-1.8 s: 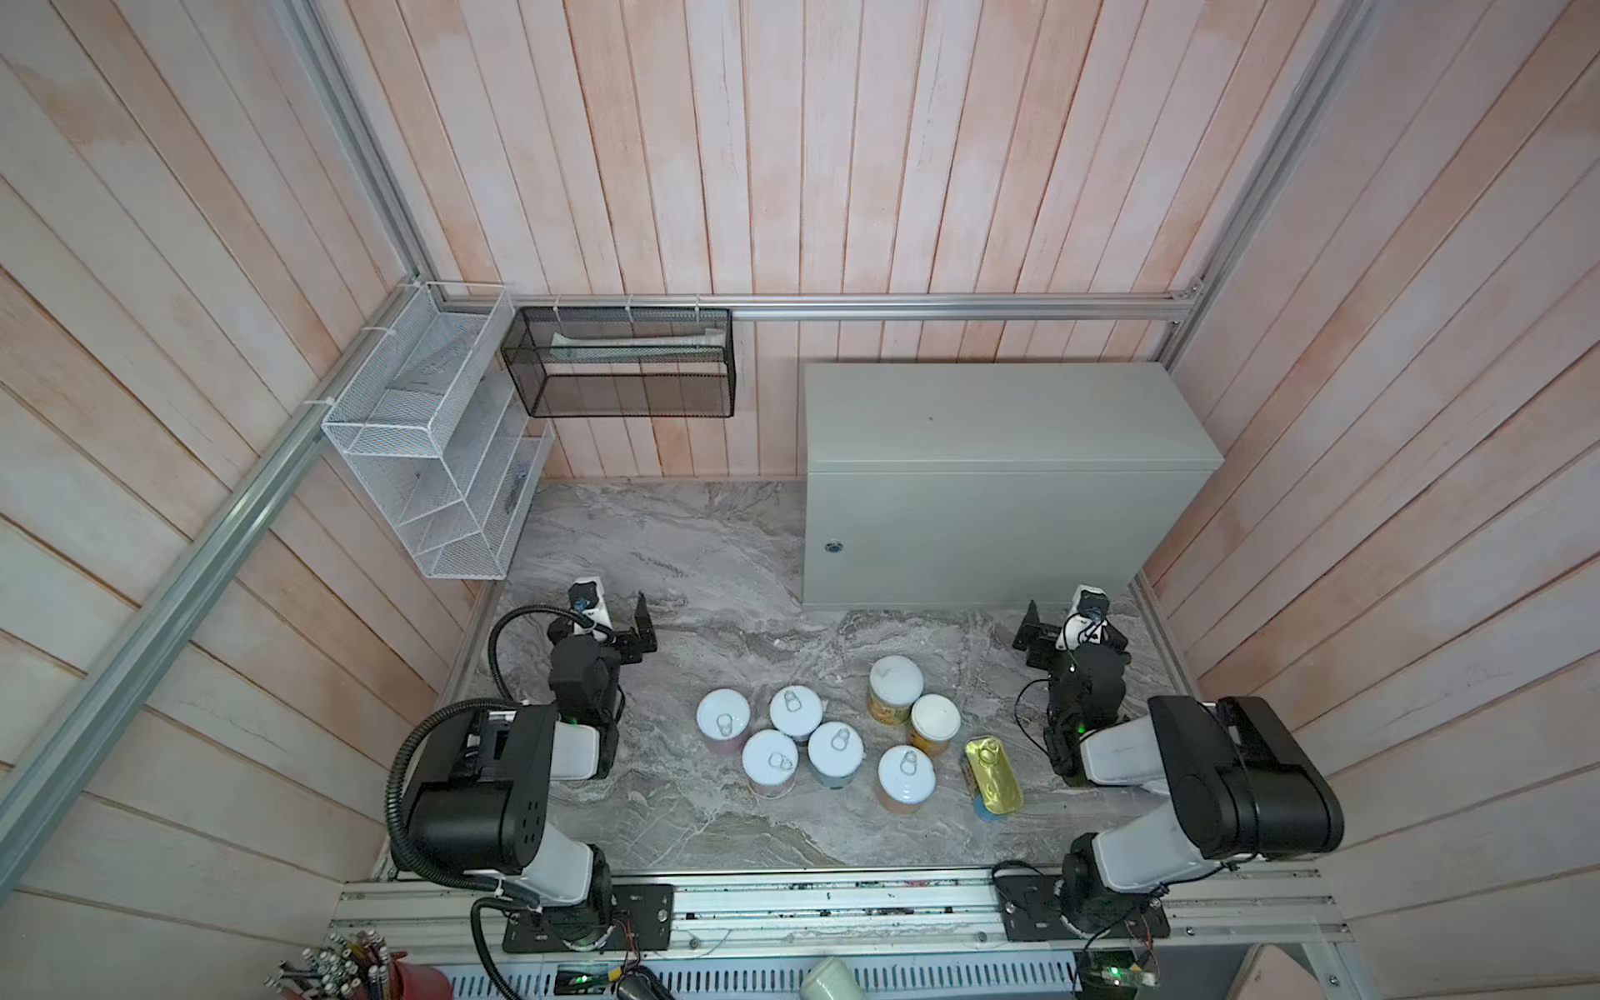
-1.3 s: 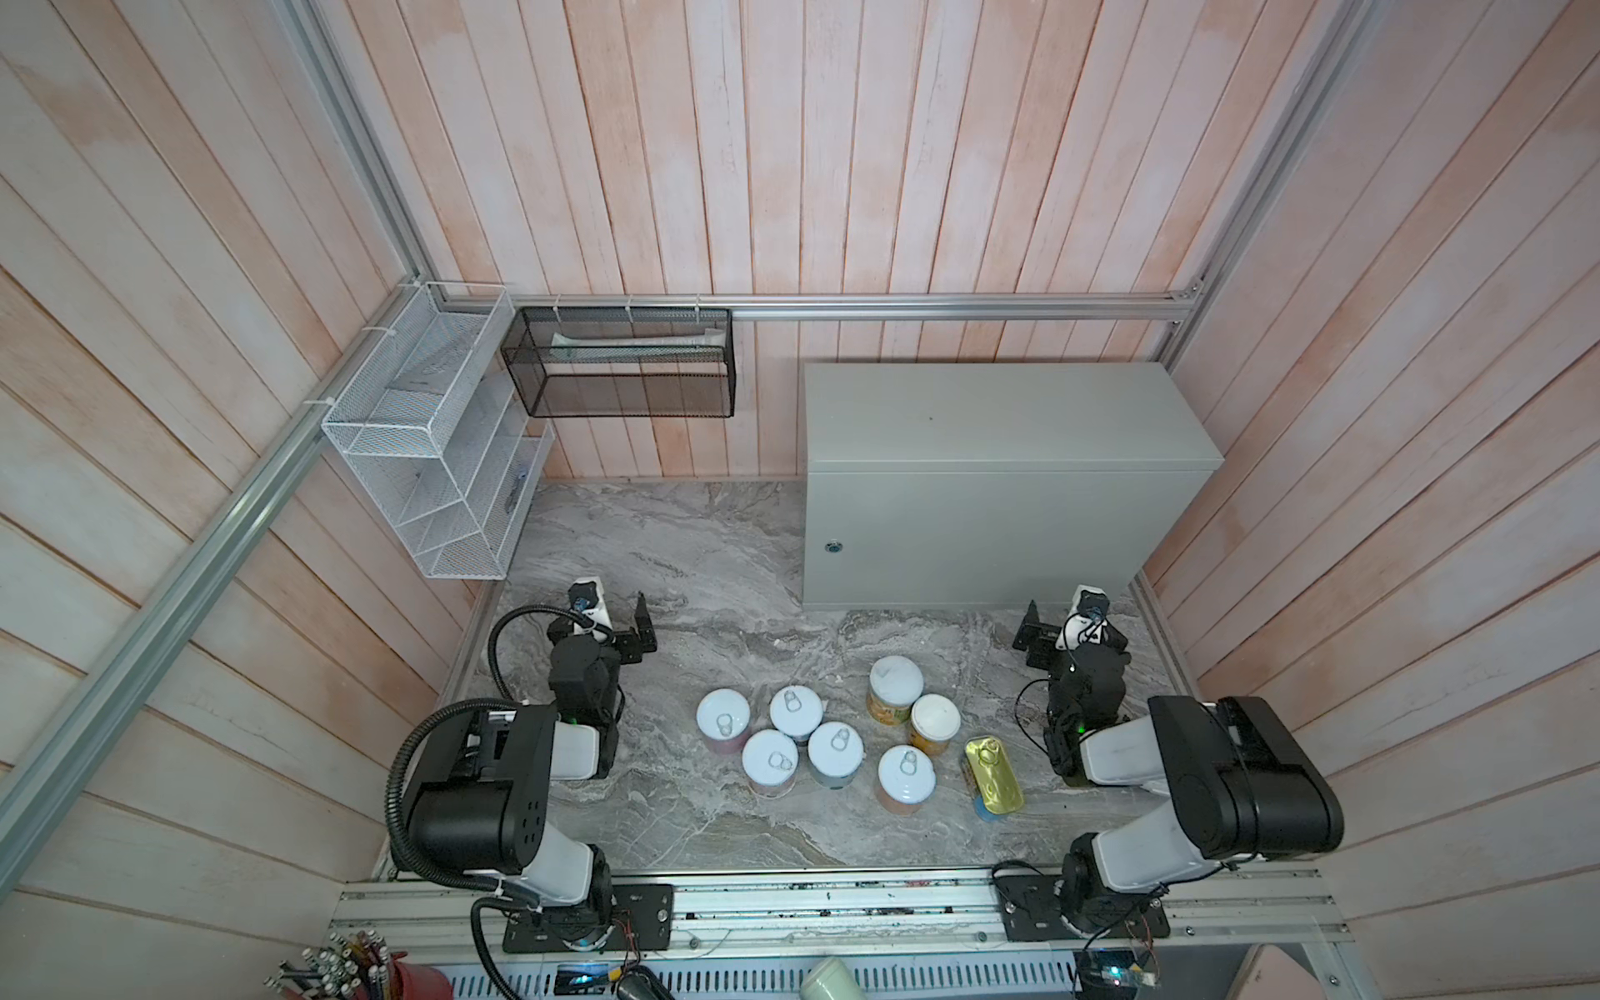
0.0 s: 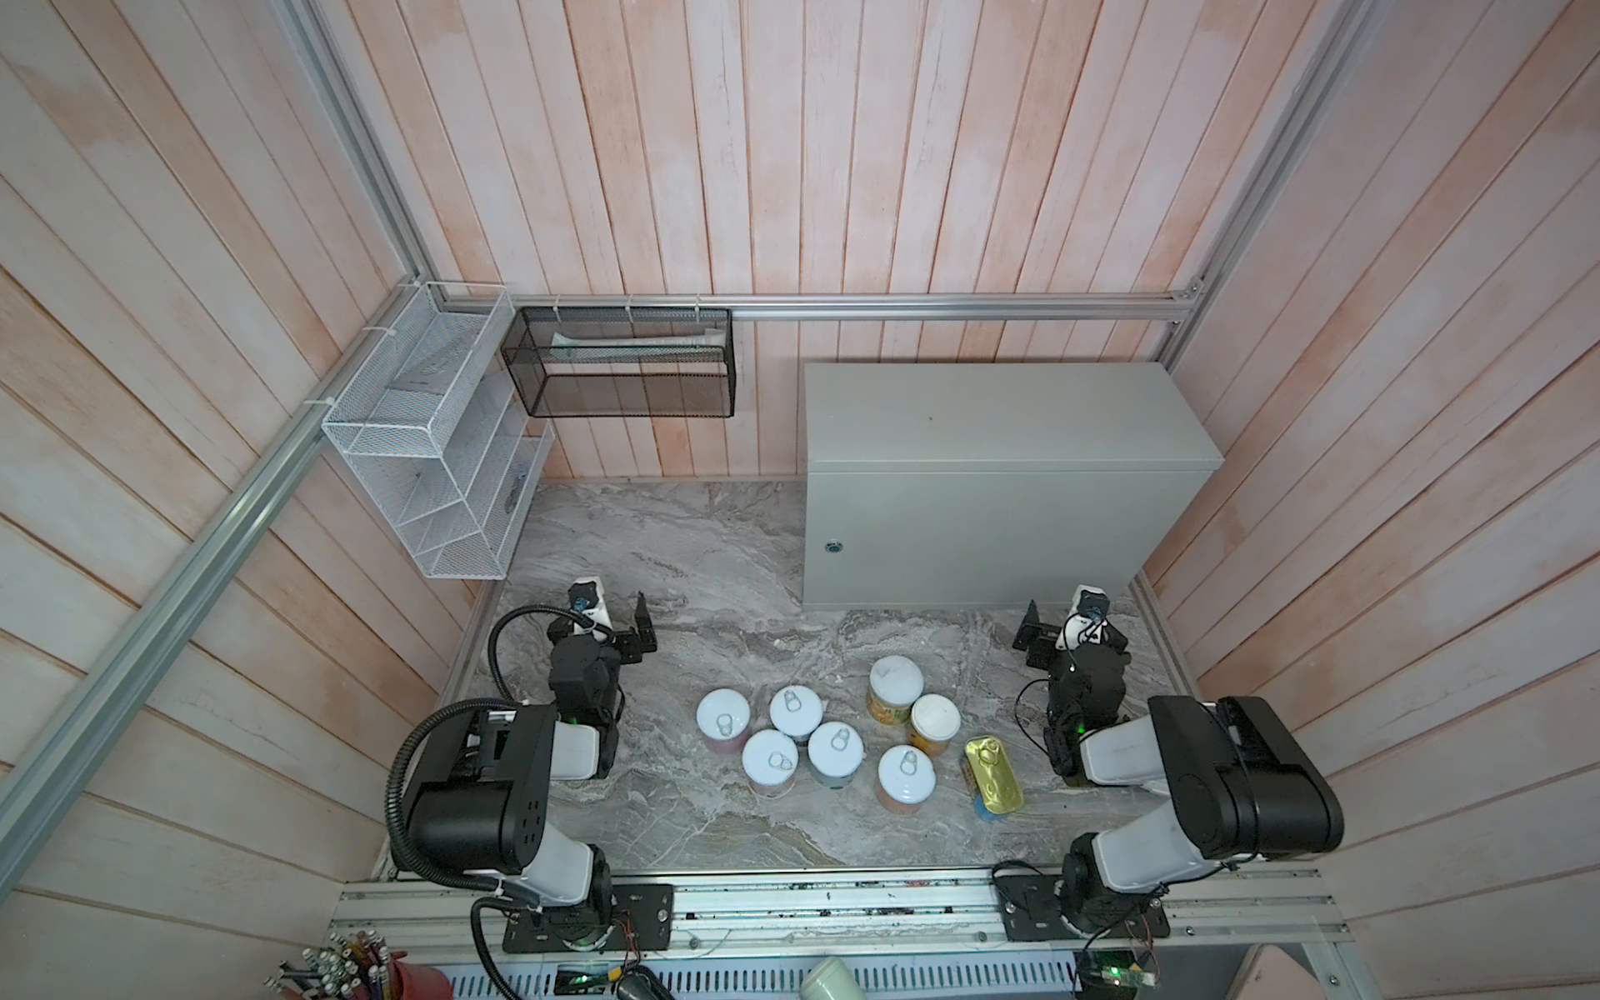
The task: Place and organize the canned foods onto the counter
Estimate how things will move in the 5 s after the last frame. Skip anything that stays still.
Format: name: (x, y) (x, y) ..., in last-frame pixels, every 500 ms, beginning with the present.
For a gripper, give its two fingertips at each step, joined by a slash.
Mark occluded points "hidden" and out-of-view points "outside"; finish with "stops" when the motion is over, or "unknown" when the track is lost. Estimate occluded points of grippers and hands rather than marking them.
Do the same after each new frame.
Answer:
robot's left gripper: (580, 605)/(641, 598) (580, 605)/(641, 598) (584, 605)/(645, 599) (595, 579)/(663, 569) (636, 596)/(704, 592) (654, 608)/(722, 607) (670, 612)/(736, 614) (678, 618)/(742, 621) (682, 619)/(746, 622) (688, 619)/(751, 623) (696, 624)/(758, 629)
robot's right gripper: (1036, 597)/(1097, 609) (1040, 598)/(1101, 609) (1028, 595)/(1088, 602) (1051, 544)/(1115, 560) (999, 585)/(1057, 600) (925, 666)/(979, 669) (907, 715)/(956, 717) stops

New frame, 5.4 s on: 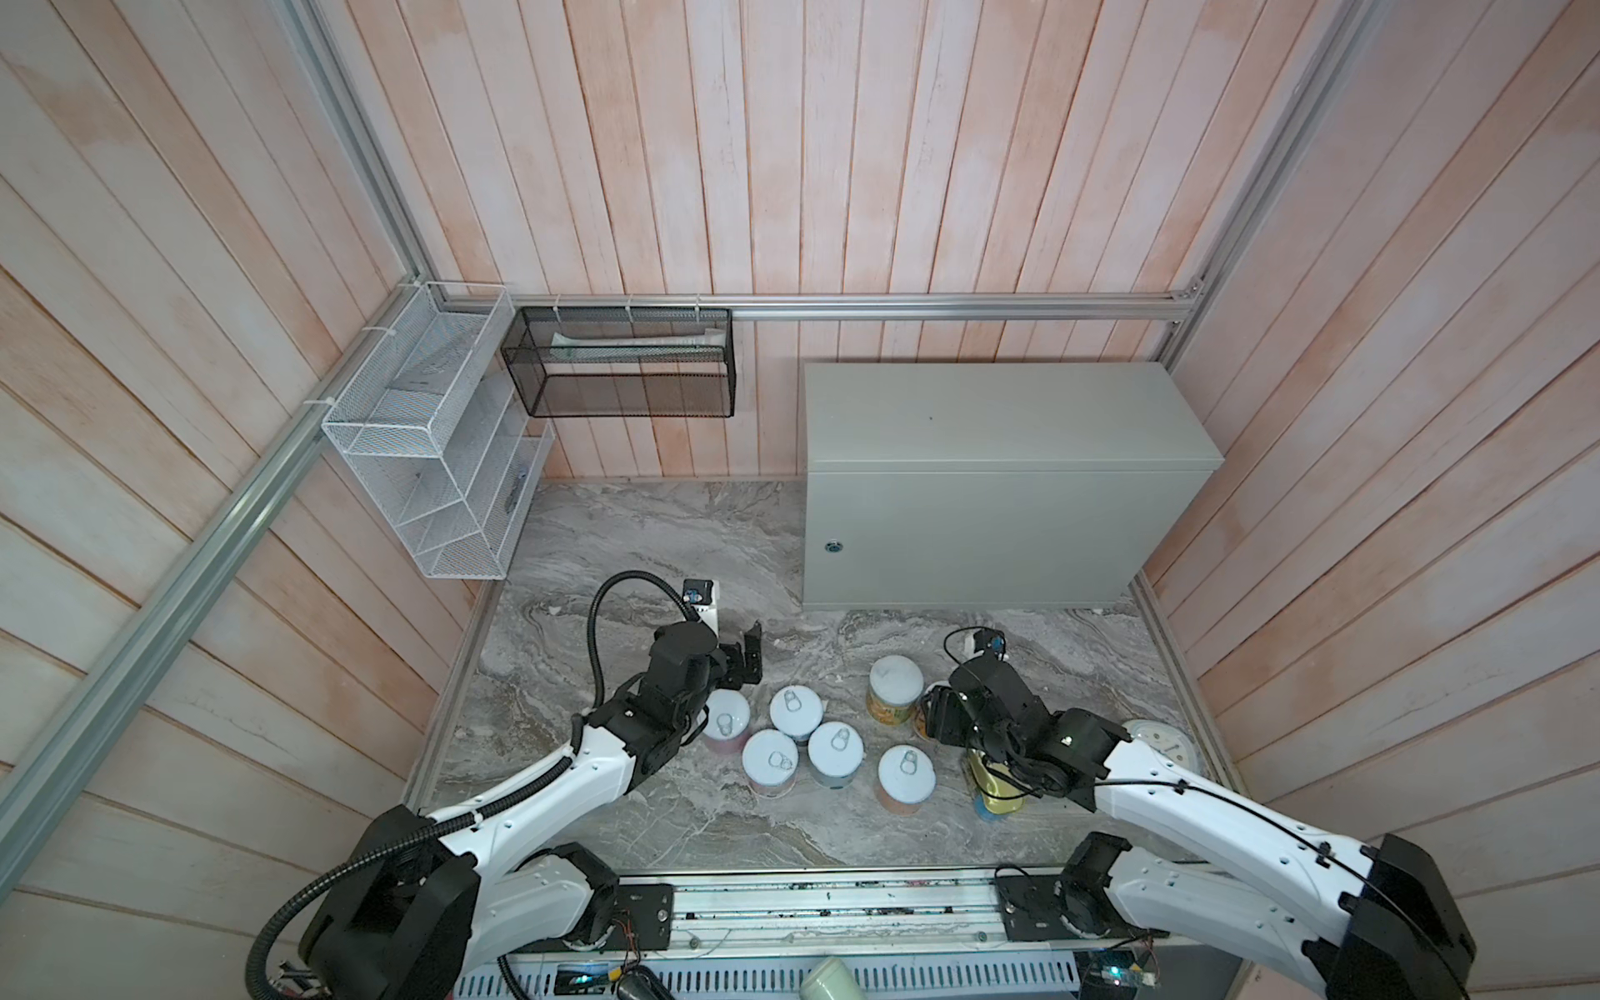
small yellow can with white lid: (937, 715) (940, 700) (930, 667) (911, 669) (895, 673) (888, 676) (893, 664) (924, 610) (1013, 469) (1006, 395) (902, 353)
robot's left gripper: (697, 625)/(759, 630) (712, 629)/(772, 640) (750, 624)/(805, 649) (806, 641)/(850, 684) (856, 662)/(888, 717) (874, 656)/(905, 708) (890, 655)/(910, 693) (912, 605)/(936, 642) (1008, 451)/(1037, 495) (1001, 383)/(1029, 418) (883, 337)/(915, 362)
robot's right gripper: (923, 697)/(960, 704) (927, 686)/(964, 692) (916, 655)/(953, 658) (902, 659)/(936, 659) (888, 663)/(920, 661) (879, 671)/(908, 668) (884, 660)/(912, 658) (944, 651)/(981, 649) (960, 682)/(1000, 688) (962, 693)/(1003, 701) (952, 699)/(994, 707)

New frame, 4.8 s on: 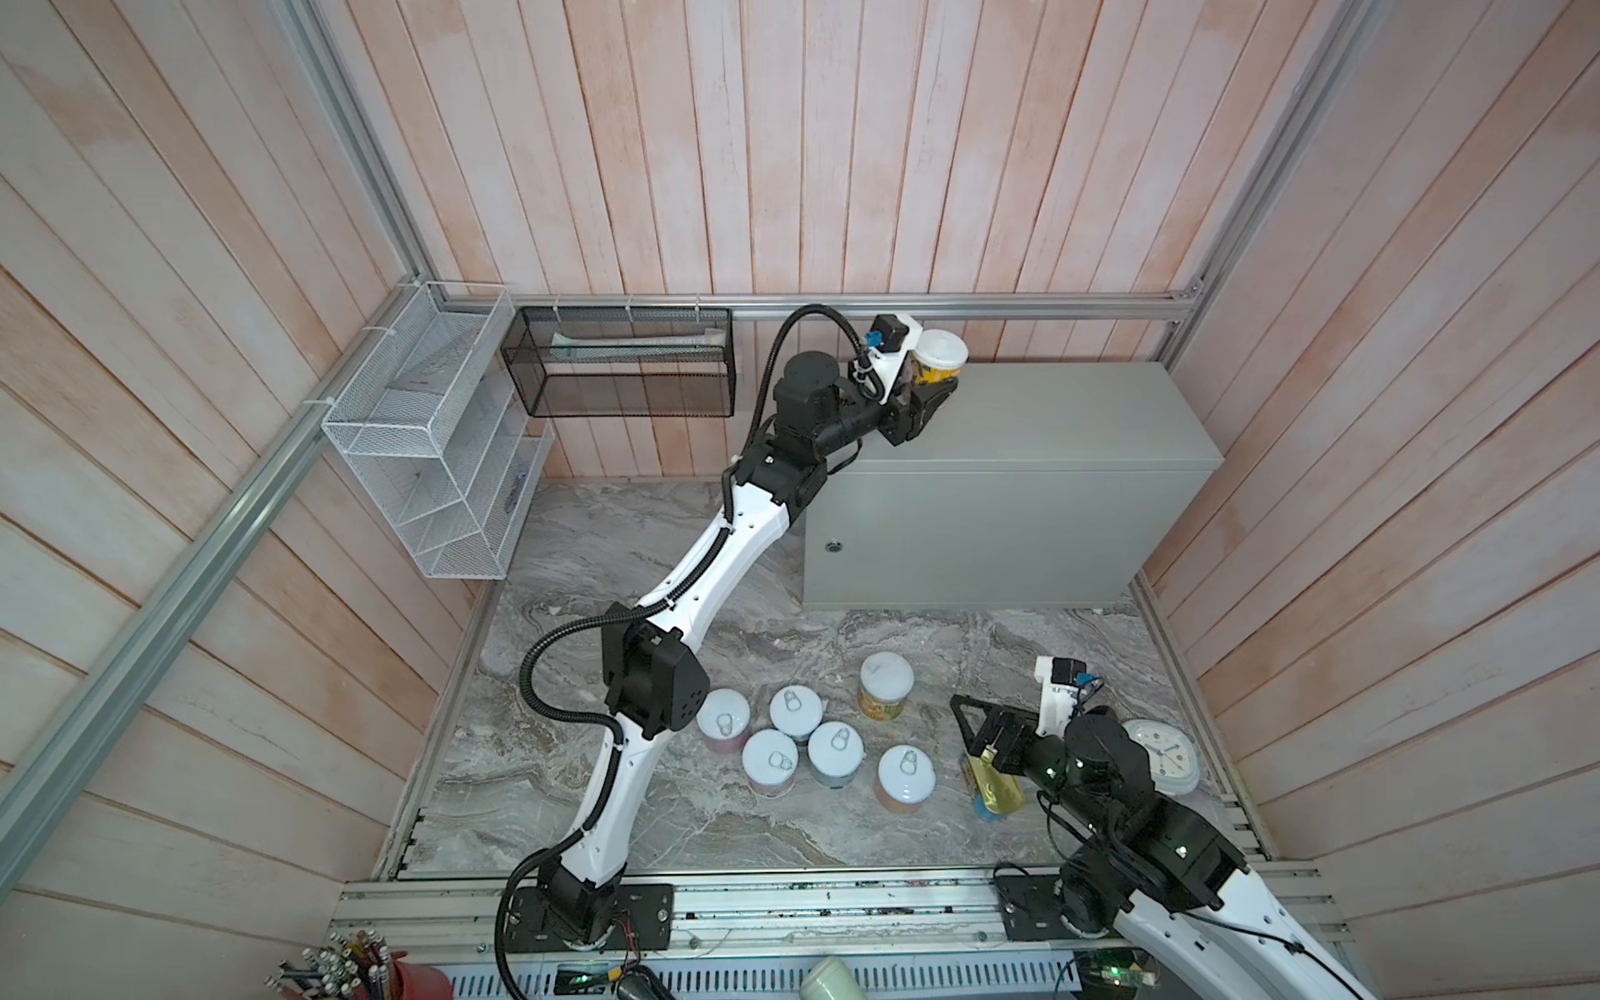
small yellow can with white lid: (935, 365) (852, 335) (852, 365) stops
robot's left gripper: (924, 353)/(954, 380) (840, 322)/(873, 344) (828, 333)/(878, 367) (835, 327)/(892, 369) (787, 393)/(861, 424) (737, 554)/(801, 577) (741, 592)/(800, 616) (751, 612)/(806, 641) stops
robot's right gripper: (955, 699)/(998, 708) (952, 698)/(993, 707) (949, 705)/(989, 716) (945, 705)/(987, 717) (930, 694)/(979, 702) (892, 692)/(938, 695) (878, 678)/(924, 681) (862, 673)/(906, 678) (850, 675)/(895, 678) (847, 667)/(890, 669) (857, 664)/(898, 667)

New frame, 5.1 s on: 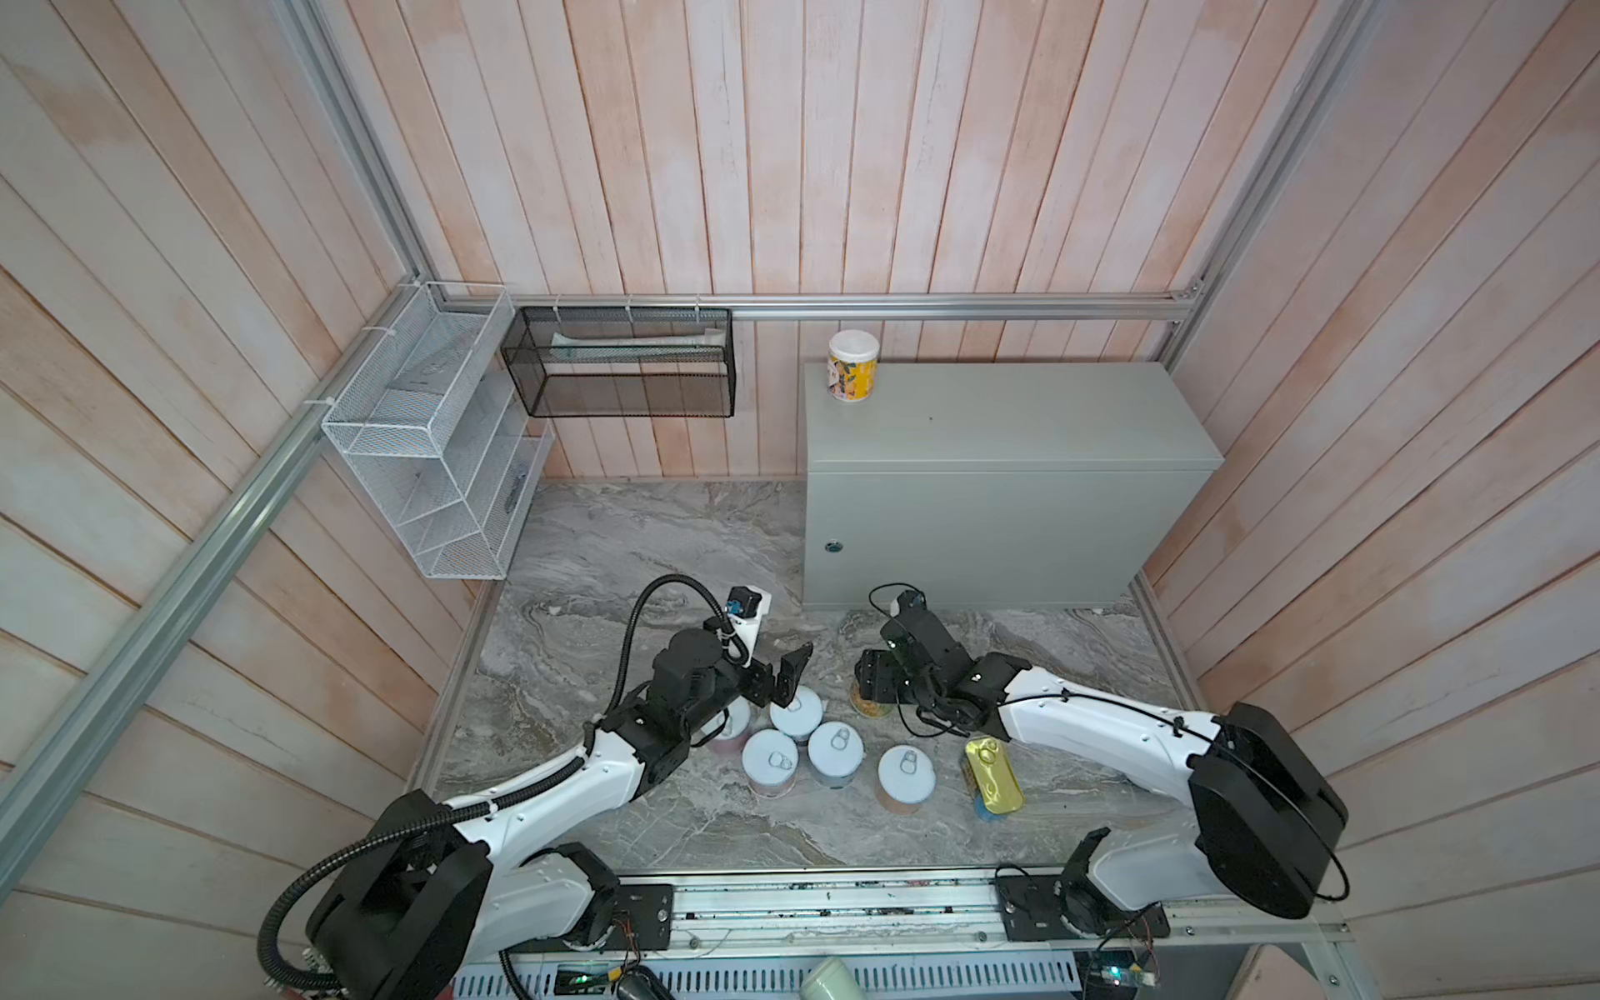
large yellow-green can with white lid: (875, 682) (877, 680) (877, 667) (873, 658) (859, 665) (850, 673) (847, 679) stops
robot's left gripper: (757, 620)/(810, 649) (759, 624)/(812, 653) (767, 630)/(818, 661) (781, 634)/(828, 668) (820, 655)/(858, 704) (824, 660)/(860, 710) (831, 660)/(864, 709) (841, 670)/(866, 709) (840, 670)/(866, 709) stops
robot's right gripper: (857, 664)/(898, 667) (861, 661)/(902, 663) (865, 645)/(905, 649) (865, 637)/(903, 639) (852, 645)/(886, 644) (844, 659)/(874, 655) (841, 668)/(869, 664) (835, 669)/(862, 665) (834, 669)/(866, 664) (849, 666)/(889, 658) (891, 673)/(936, 673)

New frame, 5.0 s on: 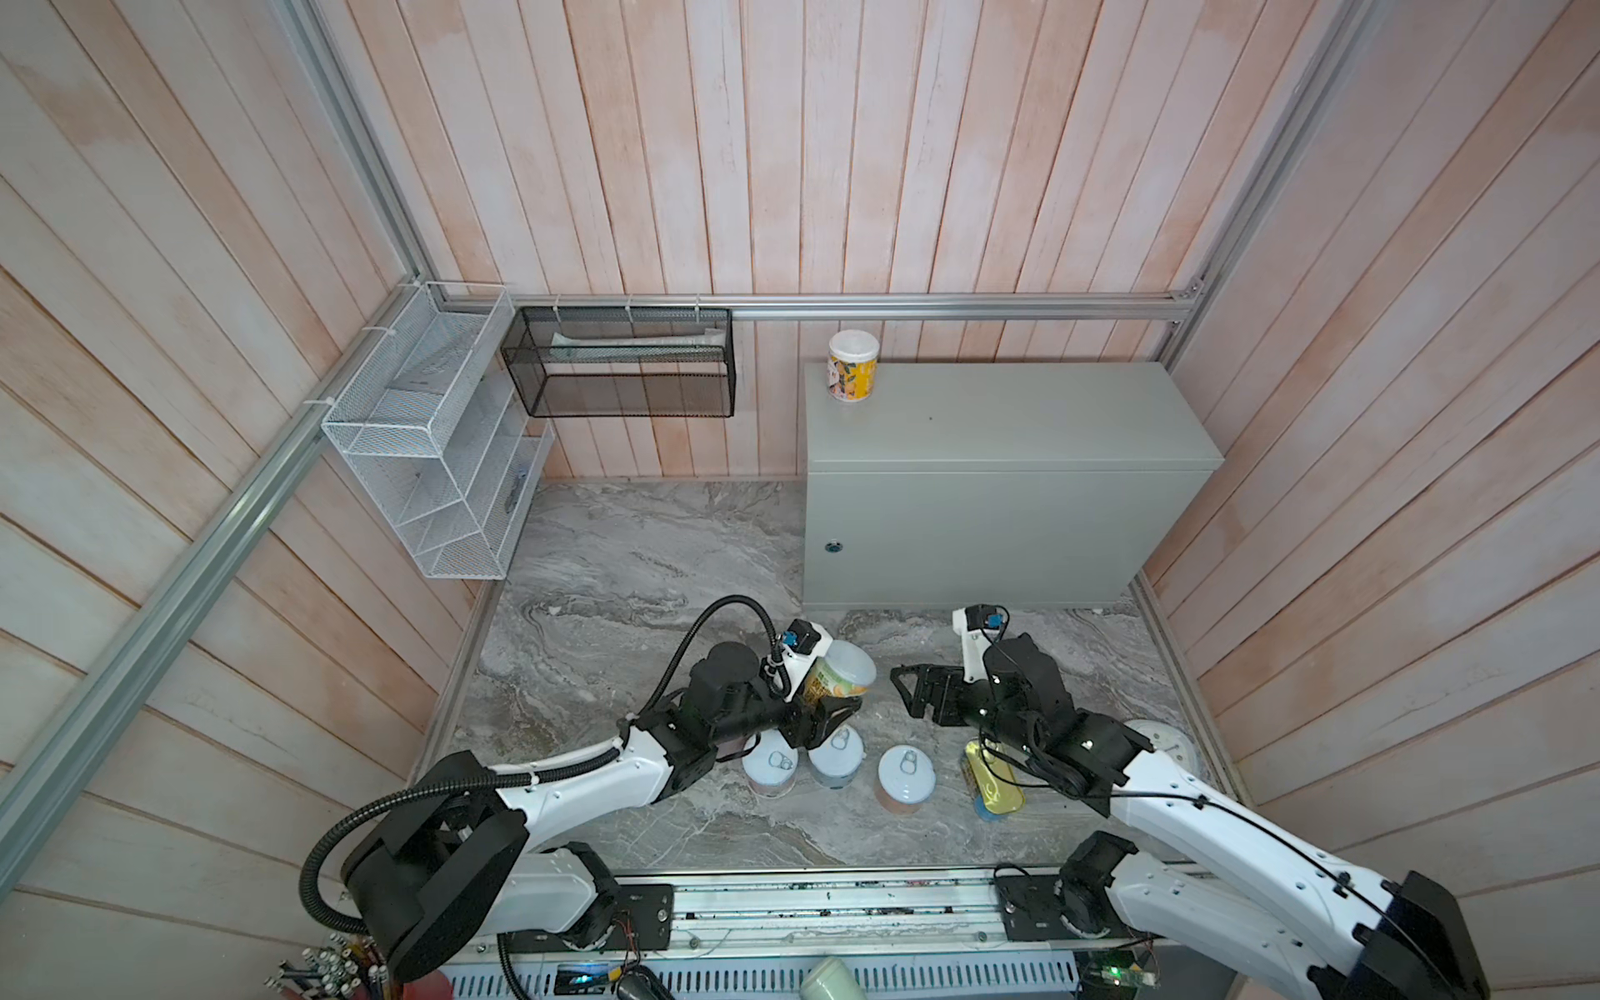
large yellow-green can with white lid: (837, 677) (849, 619) (863, 537) (886, 434) (870, 414) (863, 411) stops
robot's left gripper: (829, 667)/(858, 703) (840, 611)/(876, 643) (852, 526)/(894, 557) (871, 423)/(918, 456) (858, 405)/(902, 438) (842, 400)/(884, 428) (849, 384)/(888, 410) (834, 394)/(886, 425) (801, 408)/(859, 439) (754, 467)/(819, 492) (712, 539)/(777, 557)
robot's right gripper: (893, 670)/(938, 672) (907, 678)/(949, 681) (917, 680)/(960, 681) (928, 688)/(973, 690) (937, 688)/(983, 691) (936, 695)/(982, 700) (936, 696)/(981, 703) (936, 696)/(981, 703) (936, 699)/(980, 704) (924, 710)/(966, 711) (866, 732)/(910, 722)

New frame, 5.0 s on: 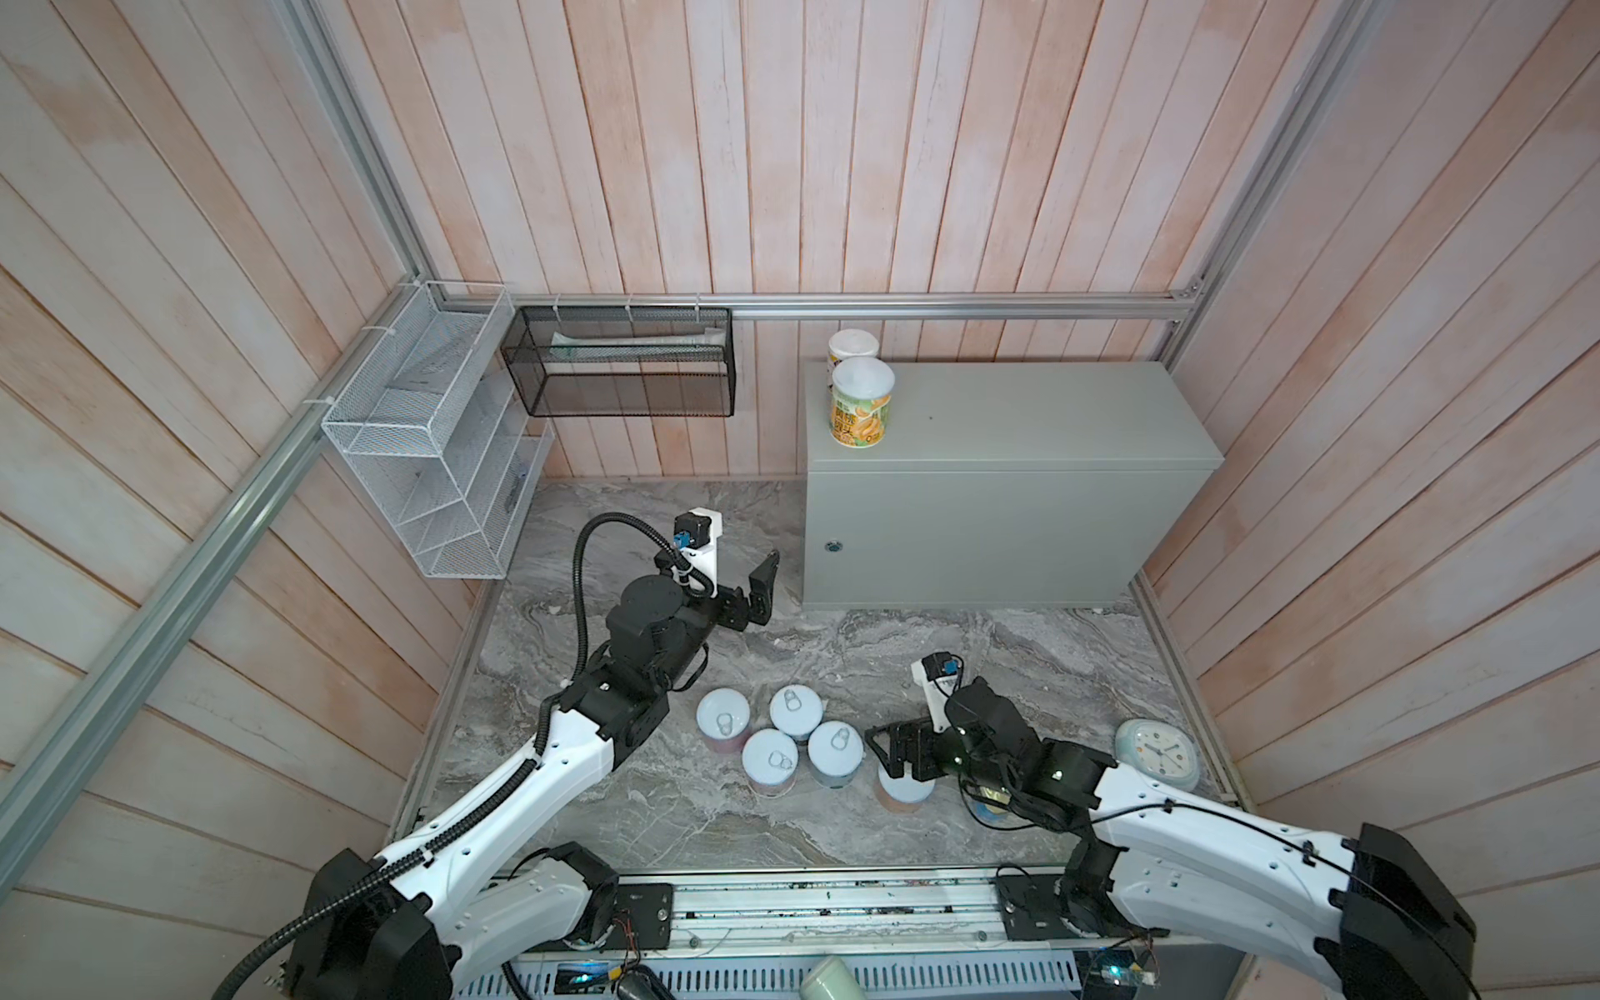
pull-tab can with orange label: (905, 777) (905, 777) (905, 777) (905, 777) (905, 777) (905, 777) (909, 777) (915, 777) (909, 777) (903, 766) (888, 725)
robot's left gripper: (712, 539)/(777, 557) (727, 580)/(786, 602) (765, 633)/(820, 665) (811, 684)/(867, 719) (857, 725)/(913, 767) (876, 745)/(930, 788) (886, 752)/(938, 796) (900, 759)/(946, 801) (890, 760)/(932, 800) (881, 748)/(921, 784) (865, 703)/(907, 732)
robot's right gripper: (867, 732)/(911, 722) (877, 725)/(927, 717) (901, 737)/(950, 737) (911, 724)/(963, 725) (934, 716)/(984, 721) (936, 716)/(986, 722) (937, 716)/(988, 722) (939, 715)/(990, 722) (941, 717)/(993, 725) (941, 713)/(992, 721) (921, 707)/(969, 706)

